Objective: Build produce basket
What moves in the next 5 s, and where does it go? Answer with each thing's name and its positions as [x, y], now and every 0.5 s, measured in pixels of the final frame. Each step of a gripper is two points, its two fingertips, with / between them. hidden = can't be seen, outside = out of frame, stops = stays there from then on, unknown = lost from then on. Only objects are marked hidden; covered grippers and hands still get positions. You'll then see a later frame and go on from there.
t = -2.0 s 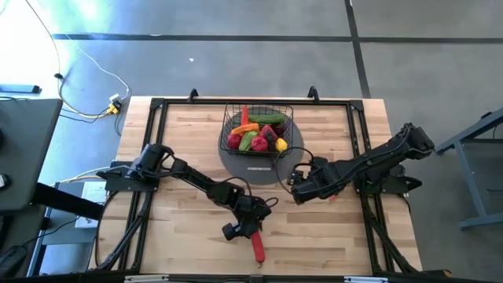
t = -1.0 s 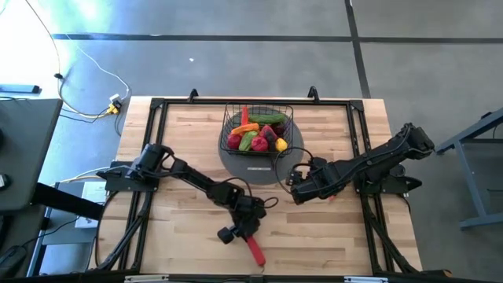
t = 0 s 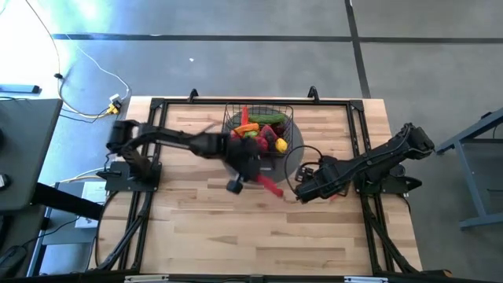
red chili pepper: [267, 184] [263, 134] [260, 124] [258, 125] stops
orange carrot: [337, 186] [337, 186] hidden hidden hidden hidden hidden [323, 160] [312, 123] [292, 110] [284, 115]
robot's left gripper: [260, 179]/[258, 182] [254, 128]/[254, 132] [245, 115]/[246, 120] [243, 109]/[245, 119] [239, 105]/[241, 116] [239, 99]/[242, 110] [242, 89]/[245, 100] [242, 97]/[244, 108] [239, 101]/[242, 111] [222, 107]/[225, 117] [210, 121]/[214, 130]
robot's right gripper: [310, 177]/[324, 182] [317, 180]/[331, 185] [327, 182]/[341, 186] [328, 186]/[342, 191] [330, 187]/[342, 191] [332, 186]/[338, 189] [333, 183]/[333, 183] [320, 168]/[321, 168] [309, 135]/[309, 135] [292, 121]/[293, 121] [276, 132]/[277, 132]

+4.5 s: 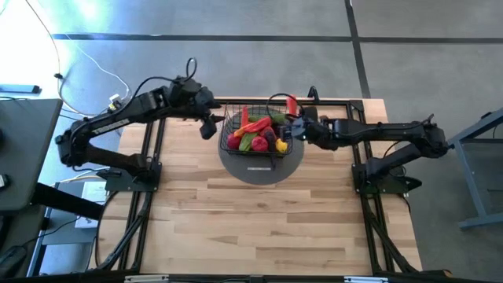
orange carrot: [292, 110] [284, 115] [275, 120] [275, 122] stops
robot's left gripper: [222, 107]/[225, 117] [210, 121]/[214, 130] [205, 135]/[207, 145] [198, 146]/[198, 156] [190, 153]/[189, 162] [198, 161]/[196, 170] stops
robot's right gripper: [292, 121]/[293, 121] [276, 132]/[277, 132] [269, 131]/[273, 130] [265, 126]/[271, 125] [258, 126]/[264, 125] [253, 136]/[259, 132] [269, 125]/[274, 118] [304, 129]/[308, 121] [306, 151]/[308, 143] [309, 158]/[311, 151] [313, 155]/[314, 149]

